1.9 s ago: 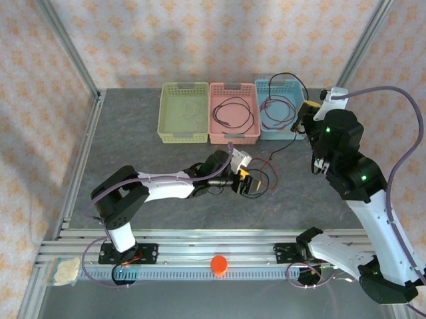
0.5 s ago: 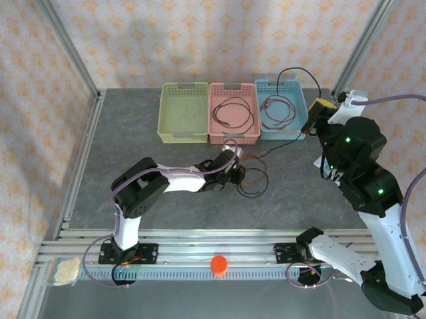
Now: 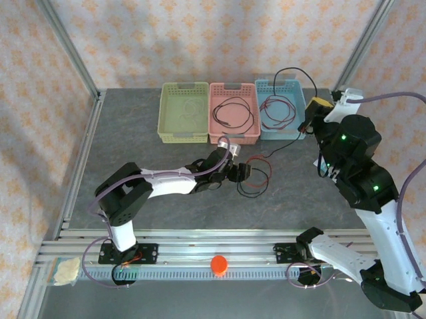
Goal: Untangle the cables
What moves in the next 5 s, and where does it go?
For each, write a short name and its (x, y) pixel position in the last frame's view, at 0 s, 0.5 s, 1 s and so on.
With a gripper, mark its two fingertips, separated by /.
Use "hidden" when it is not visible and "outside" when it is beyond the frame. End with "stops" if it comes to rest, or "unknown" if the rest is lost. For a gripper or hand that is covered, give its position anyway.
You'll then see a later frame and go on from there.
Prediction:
long black cable: (296, 112) (292, 113) (293, 113) (296, 113) (295, 110) (274, 100) (255, 93) (248, 102) (240, 110) (235, 115) (233, 116)
robot's left gripper: (234, 164)/(248, 168) (242, 162)/(253, 166) (250, 163)/(253, 164) (248, 163)/(248, 163) (233, 166)/(247, 171) (210, 141)/(225, 144) (198, 115)/(214, 114) (198, 115)/(214, 115) (199, 125)/(214, 125) (204, 131)/(220, 132) (215, 152)/(230, 155)
robot's right gripper: (314, 100)/(314, 100) (309, 101)/(309, 101) (309, 102)/(309, 102) (320, 102)/(320, 102) (317, 100)/(317, 100) (289, 91)/(289, 91) (266, 79)/(266, 79) (248, 86)/(248, 86) (240, 108)/(243, 108) (240, 107)/(246, 108) (258, 123)/(263, 124)

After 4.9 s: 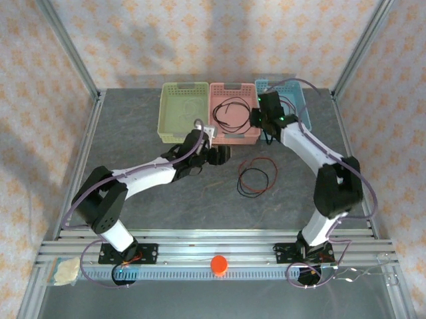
red cable: (258, 175) (258, 175) (258, 175) (258, 175) (261, 170) (264, 166) (270, 145) (277, 124) (283, 104) (278, 113) (277, 114)
robot's left gripper: (213, 147)/(228, 150) (224, 162)/(239, 165) (231, 172)/(245, 175) (236, 171)/(250, 174) (239, 172)/(253, 176) (237, 163)/(254, 168) (236, 146)/(254, 152) (235, 118)/(253, 122) (240, 109)/(258, 113) (244, 109)/(262, 113) (247, 111)/(264, 115)
robot's right gripper: (255, 116)/(259, 117) (267, 145)/(277, 148) (273, 165)/(281, 168) (273, 175)/(280, 178) (277, 177)/(279, 178) (281, 166)/(281, 166) (294, 131)/(294, 131) (301, 118)/(301, 118) (305, 98)/(305, 98) (295, 96)/(296, 97) (287, 106)/(295, 111)

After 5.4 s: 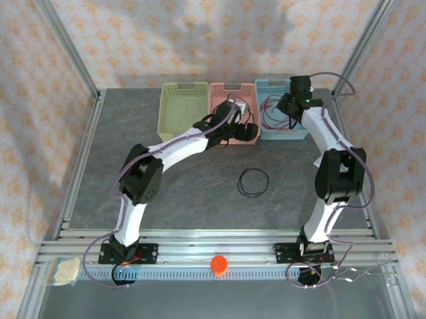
small coiled black cable: (253, 183) (253, 183) (253, 183) (253, 183) (253, 180) (251, 173) (237, 146) (228, 123) (226, 112) (229, 114) (232, 117)
robot's left gripper: (237, 125)/(254, 129) (216, 143)/(233, 145) (208, 166)/(223, 167) (198, 165)/(210, 164) (196, 163)/(208, 160) (195, 159)/(207, 157) (174, 139)/(187, 135) (158, 133)/(168, 127) (161, 121)/(173, 115) (172, 122)/(186, 118) (148, 128)/(169, 122)
robot's right gripper: (283, 105)/(292, 109) (257, 135)/(265, 137) (244, 163)/(251, 165) (240, 173)/(248, 175) (243, 173)/(247, 174) (243, 168)/(243, 168) (231, 137)/(231, 137) (199, 107)/(199, 107) (213, 97)/(213, 97) (221, 107)/(228, 109) (229, 106)/(246, 111)

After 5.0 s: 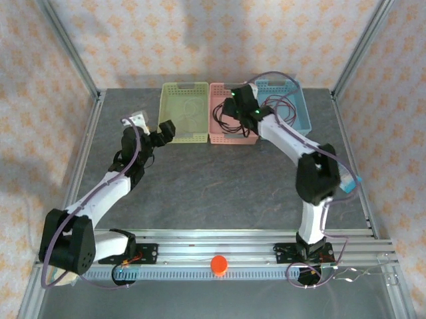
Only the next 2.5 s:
robot's left gripper: (148, 128)/(169, 122) (122, 151)/(144, 140) (116, 159)/(140, 151) (116, 153)/(141, 147) (120, 152)/(144, 147) (118, 148)/(142, 143)
robot's right gripper: (229, 106)/(245, 111) (255, 129)/(278, 136) (287, 138)/(309, 150) (298, 149)/(320, 160) (294, 145)/(316, 153) (291, 145)/(313, 152)

